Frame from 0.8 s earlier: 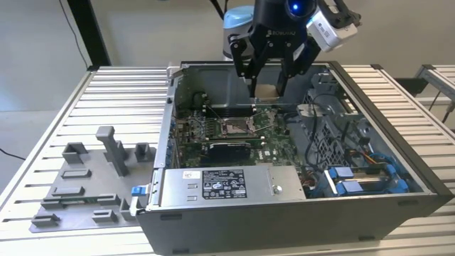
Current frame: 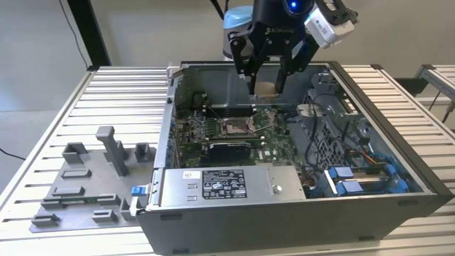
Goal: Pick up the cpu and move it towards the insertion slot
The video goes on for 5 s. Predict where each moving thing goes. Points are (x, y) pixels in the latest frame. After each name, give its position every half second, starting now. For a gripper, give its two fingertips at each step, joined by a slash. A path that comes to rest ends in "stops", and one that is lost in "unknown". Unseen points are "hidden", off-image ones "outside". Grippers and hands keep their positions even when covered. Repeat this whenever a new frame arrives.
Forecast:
silver CPU chip: (266, 90) (266, 89) (266, 89) (267, 88) (269, 86) (267, 83) (265, 80) (264, 78) (262, 75) (261, 72) (259, 69)
gripper: (263, 95)/(263, 95) (263, 95)/(263, 95) (263, 95)/(263, 95) (264, 95)/(264, 95) (267, 92)/(267, 92) (265, 87)/(265, 87) (263, 85)/(263, 85) (262, 83)/(262, 83) (260, 79)/(260, 79) (260, 78)/(260, 78) (258, 74)/(258, 74)

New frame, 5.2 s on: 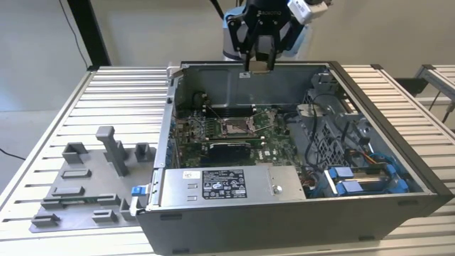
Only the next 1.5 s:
silver CPU chip: (258, 67) (253, 65) (250, 63) (247, 61)
gripper: (258, 72)/(258, 72) (253, 69)/(253, 69) (249, 65)/(249, 65) (245, 64)/(245, 64)

